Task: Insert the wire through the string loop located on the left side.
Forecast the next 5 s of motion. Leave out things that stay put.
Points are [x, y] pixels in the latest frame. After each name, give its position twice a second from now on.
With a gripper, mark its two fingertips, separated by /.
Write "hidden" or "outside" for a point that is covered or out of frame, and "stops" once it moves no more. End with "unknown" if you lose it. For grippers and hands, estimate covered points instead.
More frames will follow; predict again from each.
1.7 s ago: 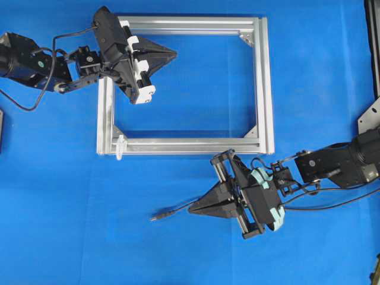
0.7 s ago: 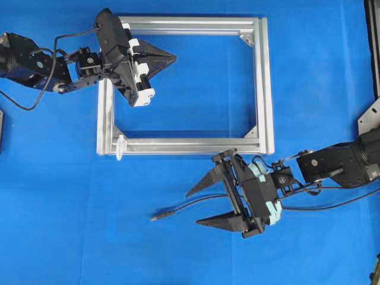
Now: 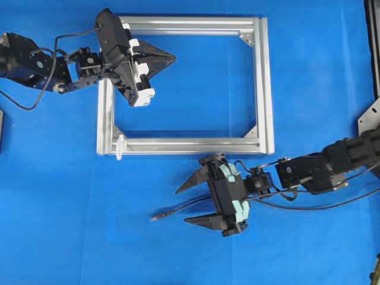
black wire with plug: [267, 205] [266, 205] [265, 205] [265, 206] [266, 205] [266, 204] [266, 204] [266, 203] [265, 196] [261, 172] [259, 167]
robot's right gripper: [186, 225]/[178, 192] [183, 224]/[175, 194] [179, 210]/[179, 209] [179, 210]/[179, 209] [182, 208]/[182, 207] [182, 208]/[182, 207] [182, 208]/[182, 207] [182, 208]/[182, 207] [179, 195]/[179, 194] [174, 152]/[174, 151] [173, 144]/[173, 143]

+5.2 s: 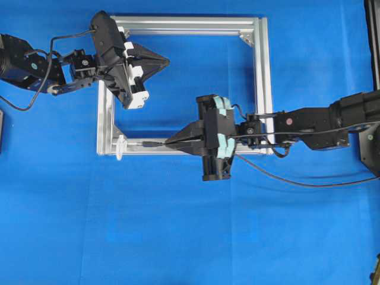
black wire with plug: [258, 168] [252, 173] [250, 175] [250, 175] [250, 175] [250, 175] [250, 175] [249, 175] [243, 176] [237, 177] [235, 178]
robot's left gripper: [169, 60]/[170, 63] [169, 60]/[170, 63] [169, 61]/[170, 63] [169, 61]/[170, 63] [169, 61]/[170, 63] [169, 60]/[170, 63] [169, 61]/[170, 63] [169, 61]/[170, 63] [169, 61]/[170, 63] [169, 60]/[170, 63] [161, 62]/[162, 64]
robot's right gripper: [168, 145]/[168, 145] [152, 149]/[152, 148] [150, 149]/[150, 148] [150, 149]/[150, 148] [150, 149]/[150, 148] [150, 149]/[150, 148] [150, 149]/[150, 148] [149, 149]/[149, 148] [131, 152]/[131, 151] [121, 152]/[121, 151] [121, 152]/[121, 152]

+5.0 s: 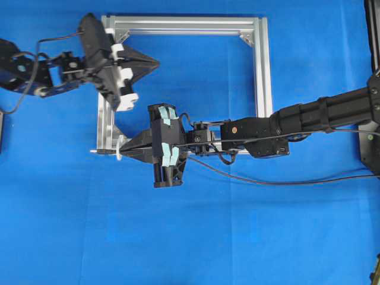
robot's left gripper: [158, 63]/[159, 65] [116, 73]/[117, 76] [94, 78]/[95, 80] [99, 122]/[99, 125] [99, 152]/[99, 155] [100, 146]/[97, 163] [104, 133]/[97, 172] [114, 137]/[109, 173] [114, 137]/[110, 173] [113, 152]/[112, 158] [113, 152]/[112, 158]

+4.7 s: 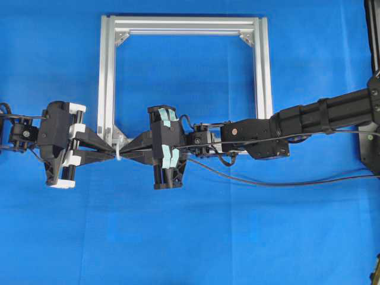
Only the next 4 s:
black wire with plug: [235, 179] [235, 179] [233, 179] [221, 179] [207, 179] [208, 179] [213, 178] [214, 173] [214, 173]
robot's left gripper: [113, 152]/[112, 158] [113, 152]/[112, 157] [110, 151]/[109, 157] [85, 150]/[85, 156] [56, 147]/[55, 153] [54, 147]/[53, 153] [54, 137]/[50, 165] [54, 137]/[50, 162] [63, 125]/[56, 154]
robot's right gripper: [121, 155]/[121, 154] [121, 156]/[121, 155] [126, 174]/[126, 140] [129, 175]/[130, 140] [130, 175]/[130, 140] [130, 175]/[130, 140] [129, 175]/[130, 140] [127, 174]/[127, 138] [122, 164]/[122, 124]

